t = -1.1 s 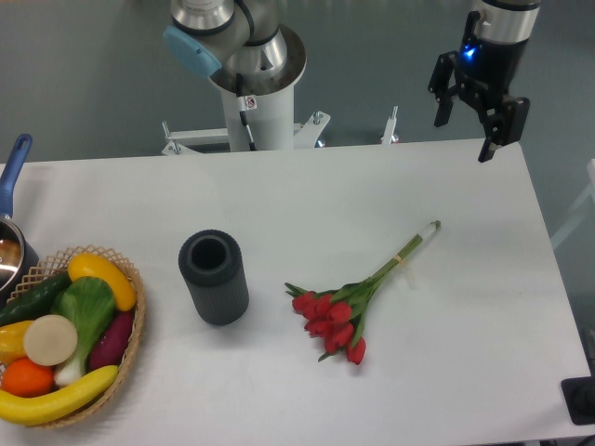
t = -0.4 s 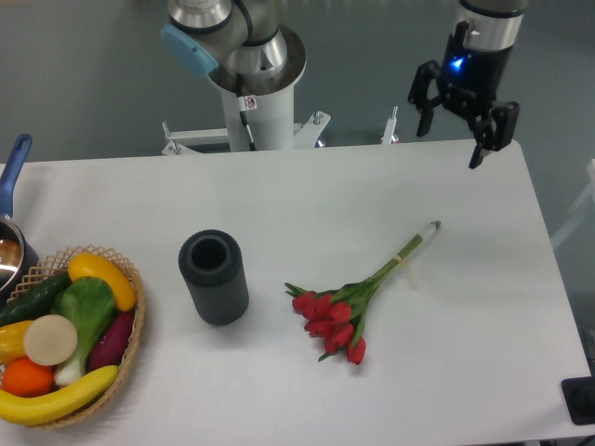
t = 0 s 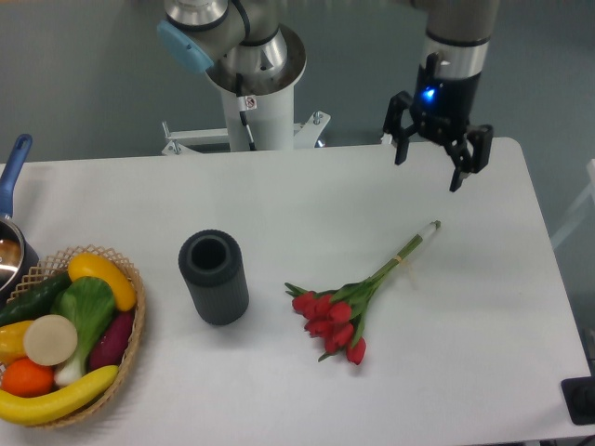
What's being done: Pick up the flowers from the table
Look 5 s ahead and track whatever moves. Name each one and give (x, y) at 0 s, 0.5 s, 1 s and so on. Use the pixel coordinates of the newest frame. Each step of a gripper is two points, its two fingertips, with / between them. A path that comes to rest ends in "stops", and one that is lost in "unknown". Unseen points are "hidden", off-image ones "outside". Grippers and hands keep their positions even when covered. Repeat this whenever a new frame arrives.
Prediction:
red tulip bouquet: (355, 297) (355, 297) (355, 297) (355, 297) (355, 297) (355, 297) (355, 298) (358, 299) (360, 300) (359, 295) (356, 283)
gripper: (450, 187)/(400, 162) (425, 228)/(379, 201) (413, 265)/(372, 234) (398, 286)/(360, 254) (391, 298)/(354, 267) (383, 301)/(347, 269) (376, 298)/(351, 276) (372, 296)/(356, 282) (372, 296)/(360, 286) (384, 298)/(373, 289) (395, 289)/(382, 280)

